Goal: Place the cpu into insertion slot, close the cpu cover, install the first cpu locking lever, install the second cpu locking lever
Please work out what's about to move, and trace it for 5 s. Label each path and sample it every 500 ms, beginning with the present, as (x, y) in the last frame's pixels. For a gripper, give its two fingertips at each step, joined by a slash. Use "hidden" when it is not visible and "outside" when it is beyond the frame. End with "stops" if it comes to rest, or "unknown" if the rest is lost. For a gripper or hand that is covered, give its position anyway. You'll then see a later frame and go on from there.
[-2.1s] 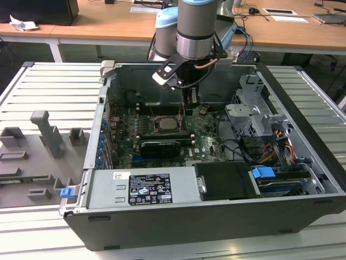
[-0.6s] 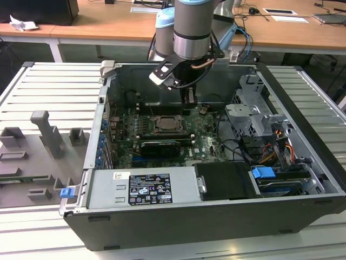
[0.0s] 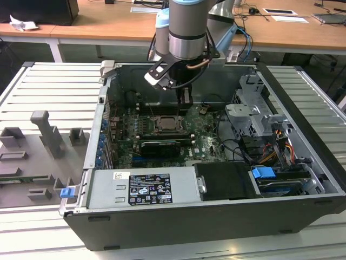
gripper: (182, 116)/(182, 116) (180, 116)/(180, 116) (179, 116)/(179, 116) (178, 116)/(178, 116) (179, 111)/(178, 111) stops

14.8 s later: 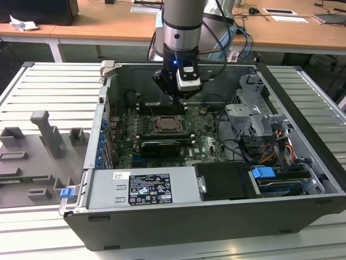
gripper: (176, 109)/(176, 109) (176, 109)/(176, 109) (176, 109)/(176, 109) (175, 108)/(175, 108) (174, 108)/(173, 108) (169, 109)/(169, 109) (166, 109)/(166, 109) (165, 109)/(165, 109) (164, 109)/(164, 109) stops

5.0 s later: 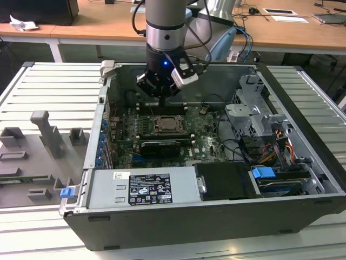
gripper: (162, 109)/(162, 109) (161, 109)/(161, 109) (160, 109)/(160, 109) (159, 109)/(159, 109) (158, 109)/(157, 109) (156, 109)/(156, 109) (155, 109)/(155, 109) (154, 109)/(154, 109) stops

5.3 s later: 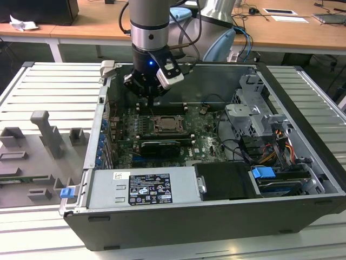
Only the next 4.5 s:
gripper: (151, 109)/(151, 109) (150, 109)/(150, 109) (148, 109)/(148, 109) (145, 109)/(145, 109) (144, 109)/(144, 109) (143, 106)/(143, 106) (143, 105)/(143, 105) (143, 104)/(143, 104) (145, 103)/(145, 103) (147, 103)/(146, 103)

